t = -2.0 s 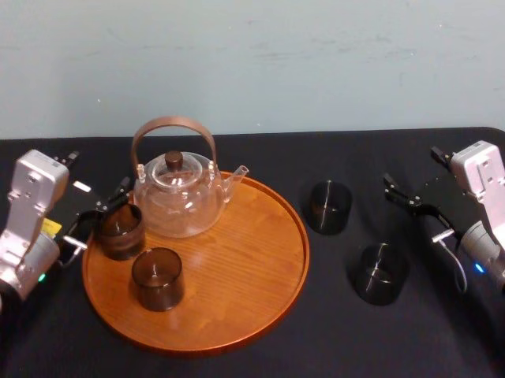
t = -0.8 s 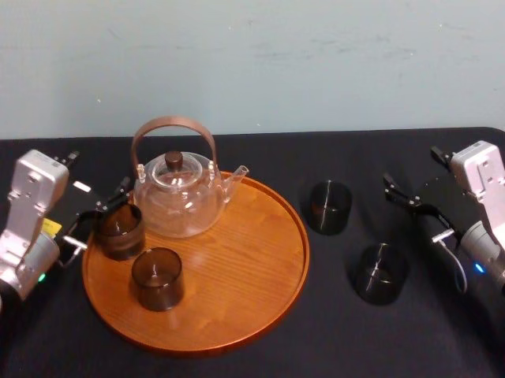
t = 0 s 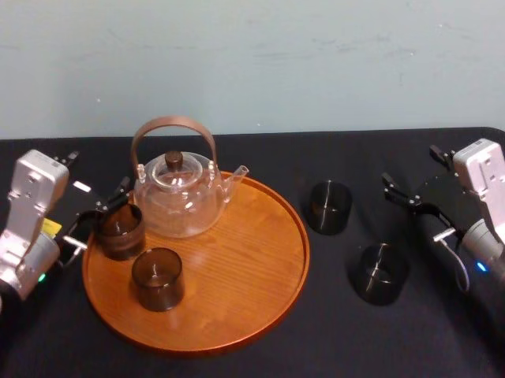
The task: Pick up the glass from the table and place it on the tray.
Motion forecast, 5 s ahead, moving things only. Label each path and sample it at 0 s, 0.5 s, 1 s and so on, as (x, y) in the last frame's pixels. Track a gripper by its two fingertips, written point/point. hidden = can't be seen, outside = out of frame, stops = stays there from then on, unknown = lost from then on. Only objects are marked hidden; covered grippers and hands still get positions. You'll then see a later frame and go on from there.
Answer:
robot's right gripper: (387, 172)/(432, 149) (391, 175)/(435, 150) (399, 205)/(439, 178) (398, 249)/(433, 218) (397, 279)/(428, 246) (390, 283)/(421, 253) (377, 285)/(407, 255) (367, 278)/(396, 249) (362, 278)/(390, 248) stops

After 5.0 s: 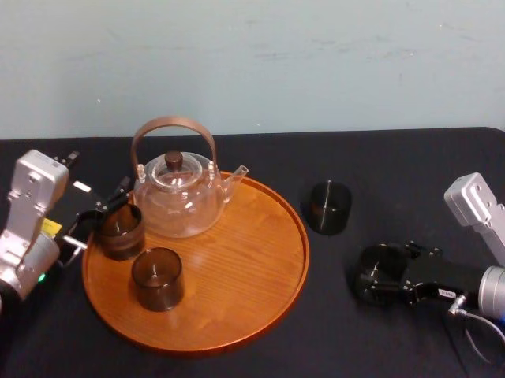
smoky brown glass: (380, 274) (376, 261) (339, 238) (300, 220) (258, 227) (241, 247) (241, 269) (241, 283) stops
robot's right gripper: (363, 276)/(389, 249) (358, 262)/(382, 234) (329, 236)/(351, 205) (279, 223)/(300, 189) (239, 232)/(258, 196) (224, 254)/(242, 218) (225, 276)/(242, 241) (224, 291)/(240, 255) (224, 293)/(241, 258) stops

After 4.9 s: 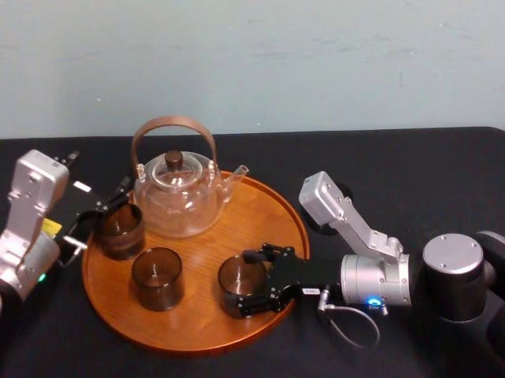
robot's right gripper: (224, 295)/(243, 256) (227, 294)/(245, 255) (249, 301)/(266, 260) (287, 287)/(305, 245) (320, 247)/(346, 214) (338, 219)/(370, 195) (341, 220)/(373, 201) (336, 214)/(370, 194) (325, 213)/(358, 193) (318, 210)/(351, 191) (314, 208)/(346, 189)

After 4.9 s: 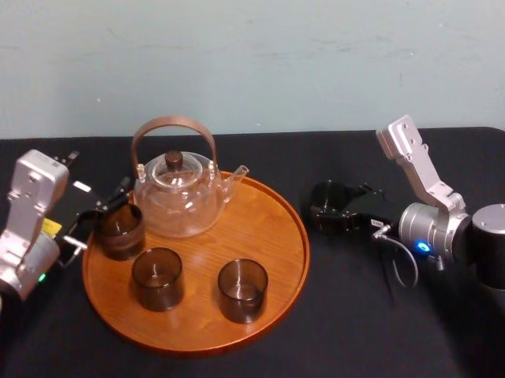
smoky brown glass: (329, 207) (329, 207) (330, 207) (331, 206) (333, 201) (326, 173) (290, 178) (263, 199) (259, 213) (260, 224) (260, 227)
robot's right gripper: (314, 208)/(346, 189) (313, 209)/(345, 190) (313, 209)/(346, 189) (314, 208)/(344, 190) (315, 203)/(345, 185) (314, 172)/(344, 151) (272, 181)/(298, 155) (244, 207)/(268, 179) (242, 220)/(266, 193) (243, 231)/(267, 205) (243, 234)/(267, 208)

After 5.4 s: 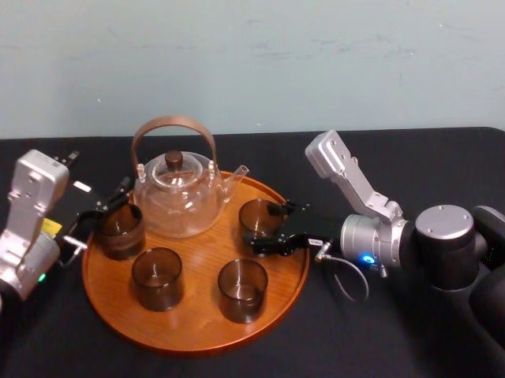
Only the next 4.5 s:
robot's right gripper: (244, 234)/(268, 208) (243, 235)/(270, 207) (243, 235)/(270, 207) (258, 236)/(284, 208) (287, 240)/(313, 209) (317, 222)/(345, 193) (345, 170)/(381, 148) (360, 159)/(400, 145) (356, 178)/(395, 165) (356, 181)/(395, 168)

